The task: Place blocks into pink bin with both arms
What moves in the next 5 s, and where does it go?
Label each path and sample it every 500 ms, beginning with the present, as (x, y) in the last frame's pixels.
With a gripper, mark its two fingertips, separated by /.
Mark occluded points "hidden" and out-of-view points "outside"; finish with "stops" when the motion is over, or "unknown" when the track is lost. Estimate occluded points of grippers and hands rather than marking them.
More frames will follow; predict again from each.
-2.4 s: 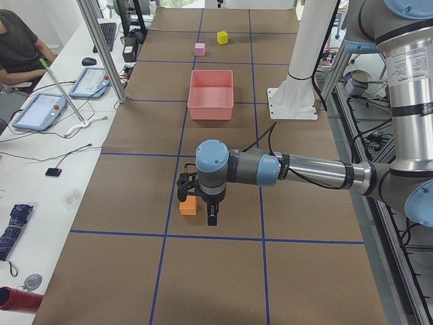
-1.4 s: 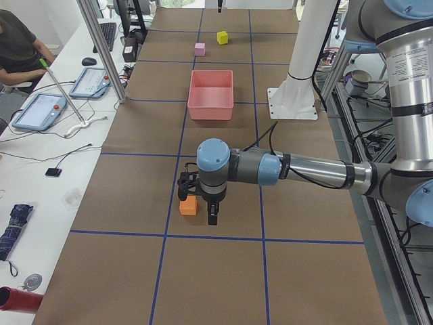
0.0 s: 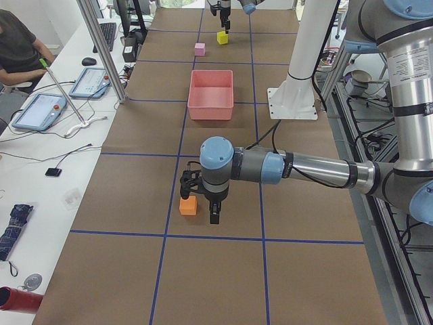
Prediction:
yellow block: (223, 38) (223, 38) (222, 38) (219, 36) (216, 34) (213, 46) (212, 74) (213, 82) (214, 90) stops
robot's left gripper: (215, 221)/(216, 197) (215, 219)/(217, 196) (216, 219)/(218, 195) (216, 218)/(218, 195) (215, 216)/(217, 193) (213, 215)/(215, 191) (212, 213)/(214, 190) (209, 212)/(213, 189) (209, 211)/(212, 188) (207, 209)/(211, 187) (202, 194)/(205, 172)
robot's right gripper: (226, 32)/(223, 26) (225, 35)/(221, 29) (224, 37)/(221, 31) (223, 38)/(221, 34) (217, 33)/(216, 30) (207, 46)/(208, 44) (211, 73)/(213, 70) (215, 84)/(217, 80) (213, 84)/(216, 77) (196, 61)/(201, 55) (194, 47)/(197, 40)

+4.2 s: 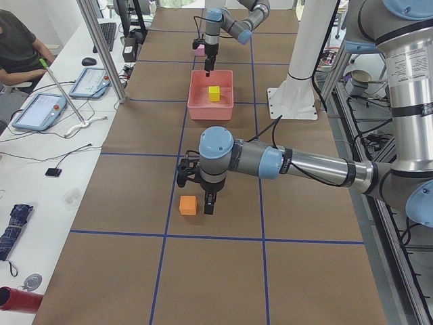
purple block: hidden hidden hidden (211, 179) (211, 179) (211, 179) (211, 177) (212, 145) (214, 112) (215, 91) (215, 92)
robot's left gripper: (209, 211)/(212, 188) (205, 206)/(210, 183) (202, 189)/(205, 169) (208, 180)/(206, 163) (209, 184)/(206, 168) (212, 186)/(208, 170) (211, 184)/(209, 172) (210, 147)/(207, 137) (210, 99)/(206, 90) (217, 94)/(214, 86) (217, 96)/(214, 89)
robot's right gripper: (208, 77)/(211, 71) (193, 54)/(198, 48) (194, 44)/(198, 37) (196, 39)/(199, 33) (196, 39)/(199, 32) (196, 39)/(199, 32) (196, 39)/(199, 32) (196, 38)/(199, 31) (196, 37)/(199, 30) (196, 38)/(199, 31) (196, 43)/(199, 36)

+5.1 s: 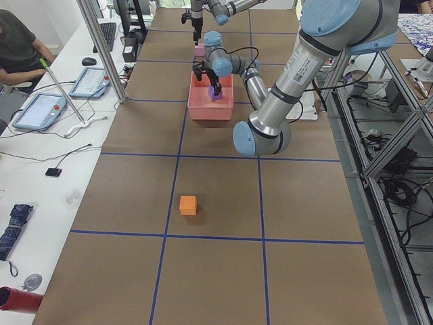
pink block: (200, 49) (200, 49) (199, 49) (196, 47) (195, 49) (201, 63) (207, 71) (210, 78) (210, 85) stops
purple block: (215, 93) (213, 100) (212, 106) stops
robot's left gripper: (216, 96)/(213, 89) (216, 96)/(213, 89) (215, 95)/(211, 85) (210, 100)/(207, 88) (198, 136)/(200, 123) (177, 175)/(183, 160) (173, 194)/(178, 178) (174, 200)/(178, 184) (174, 205)/(177, 188) (176, 208)/(178, 191) (184, 211)/(185, 193)
robot's right gripper: (197, 44)/(199, 38) (199, 48)/(201, 41) (199, 51)/(201, 44) (197, 50)/(199, 46) (194, 49)/(197, 46) (200, 65)/(204, 62) (208, 77)/(211, 72) (210, 78)/(213, 74) (209, 77)/(213, 71) (205, 73)/(210, 66) (202, 70)/(208, 64)

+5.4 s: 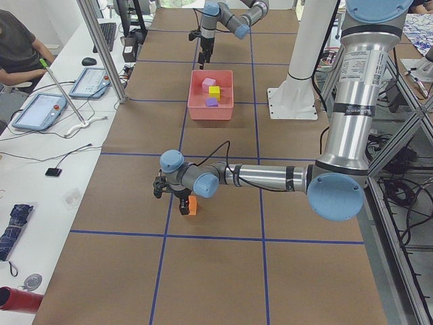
orange block: (188, 205) (188, 205) (191, 154) (195, 100) (210, 99) (223, 99) (224, 102) stops
robot's left gripper: (188, 213)/(189, 195) (190, 211)/(191, 196) (188, 167)/(187, 156) (202, 107)/(199, 97) (220, 96)/(218, 88) (227, 96)/(224, 86) (218, 97)/(214, 84) (204, 133)/(205, 116) (188, 188)/(195, 169) (185, 225)/(194, 203) (188, 229)/(195, 206)
robot's right gripper: (201, 69)/(207, 63) (200, 63)/(206, 57) (201, 50)/(206, 43) (203, 45)/(206, 37) (203, 42)/(205, 35) (203, 42)/(205, 35) (202, 39)/(205, 32) (204, 24)/(206, 18) (210, 10)/(210, 5) (214, 6)/(214, 1) (216, 5)/(216, 0)

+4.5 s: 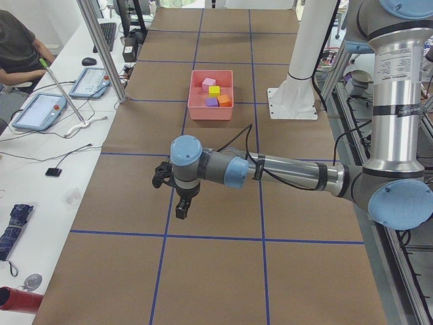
robot's left gripper: (185, 224)/(194, 202) (188, 229)/(195, 207) (188, 231)/(194, 207) (190, 234)/(196, 211) stops

